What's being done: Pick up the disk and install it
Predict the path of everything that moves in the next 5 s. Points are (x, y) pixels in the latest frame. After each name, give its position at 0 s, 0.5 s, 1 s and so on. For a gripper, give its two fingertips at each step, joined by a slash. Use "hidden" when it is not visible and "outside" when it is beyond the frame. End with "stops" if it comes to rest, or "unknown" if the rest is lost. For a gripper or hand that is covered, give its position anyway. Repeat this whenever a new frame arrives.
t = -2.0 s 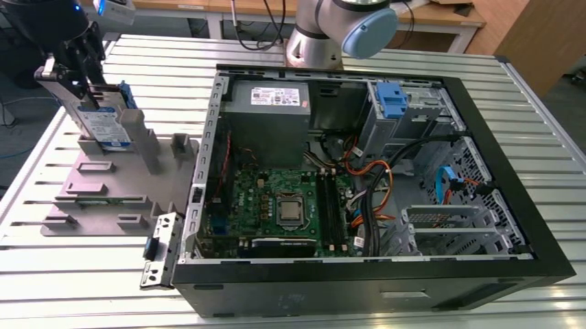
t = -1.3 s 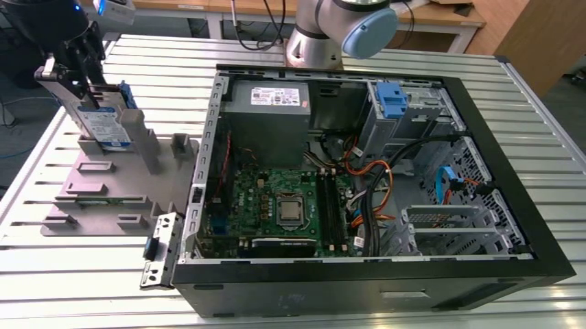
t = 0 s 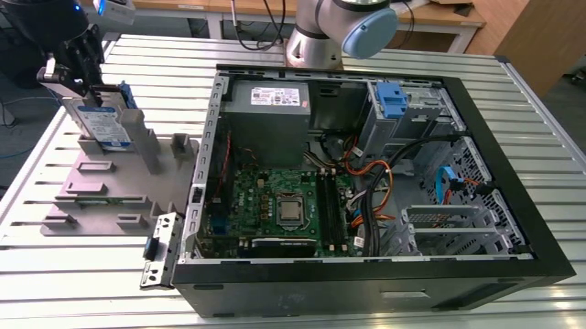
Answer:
hard disk in blue caddy: (107, 120) (107, 120) (106, 119) (106, 118) (106, 118) (106, 118) (105, 116) (103, 113) (102, 110) (100, 106) (97, 101)
gripper: (102, 96)/(97, 106) (102, 95)/(97, 106) (102, 94)/(96, 105) (101, 93)/(96, 104) (101, 93)/(96, 104) (101, 93)/(96, 104) (101, 92)/(95, 103) (99, 88)/(93, 99) (97, 84)/(91, 95) (94, 79)/(88, 90) (92, 75)/(86, 85)

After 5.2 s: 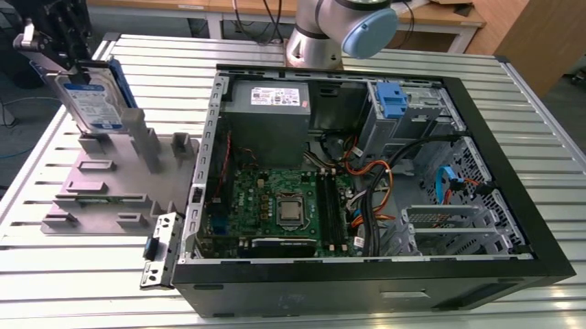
hard disk in blue caddy: (96, 100) (94, 96) (91, 92) (89, 89) (88, 87) (88, 86) stops
gripper: (91, 73)/(84, 83) (88, 68)/(82, 79) (86, 64)/(80, 74) (84, 60)/(77, 70) (84, 59)/(77, 70) (83, 58)/(76, 69) (82, 56)/(75, 67) stops

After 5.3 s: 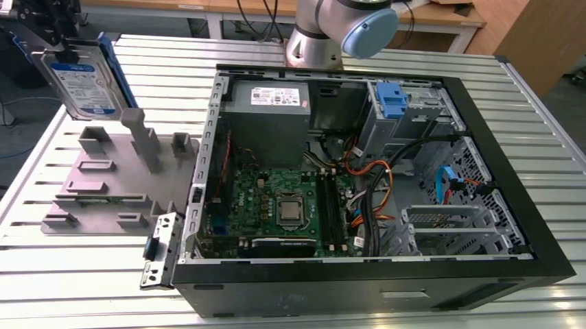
hard disk in blue caddy: (85, 82) (84, 80) (82, 77) (80, 73) (78, 70) (76, 67) (75, 66) (75, 64) stops
gripper: (80, 52)/(73, 63) (79, 49)/(72, 60) (77, 46)/(70, 57) (75, 42)/(68, 53) (73, 39)/(66, 49) (71, 35)/(64, 45) (71, 33)/(63, 44) (70, 33)/(63, 43) (70, 31)/(62, 41) stops

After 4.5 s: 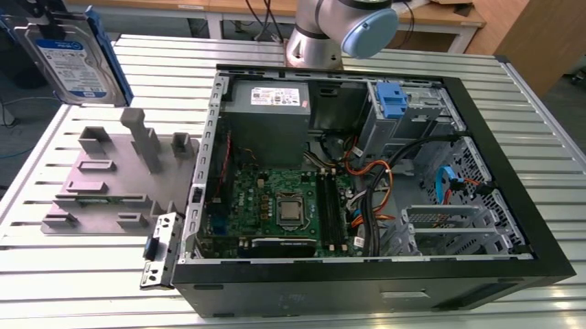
hard disk in blue caddy: (73, 60) (73, 60) (73, 59) (71, 57) (69, 55) (68, 53) (68, 53) (67, 52) (66, 50) (65, 48) (64, 45)
gripper: (68, 29)/(61, 39) (68, 28)/(60, 39) (68, 28)/(60, 39) (67, 26)/(59, 37) (65, 22)/(57, 33) (64, 19)/(55, 30) (63, 18)/(55, 29) (63, 18)/(55, 29) (63, 17)/(54, 28) (61, 14)/(52, 24) (59, 10)/(51, 21)

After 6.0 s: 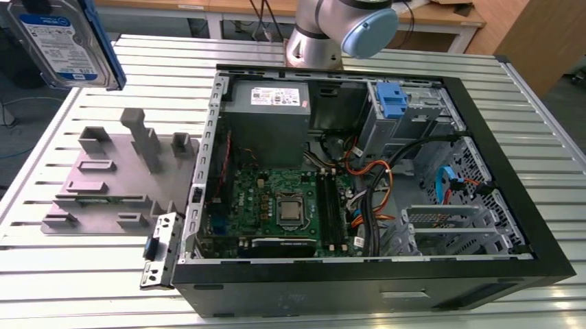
hard disk in blue caddy: (61, 40) (61, 38) (60, 37) (59, 35) (58, 34) stops
gripper: (56, 4)/(47, 14) (55, 2)/(46, 13) (55, 2)/(46, 12) (54, 0)/(45, 11) outside/(43, 8) outside/(43, 7) outside/(43, 6) stops

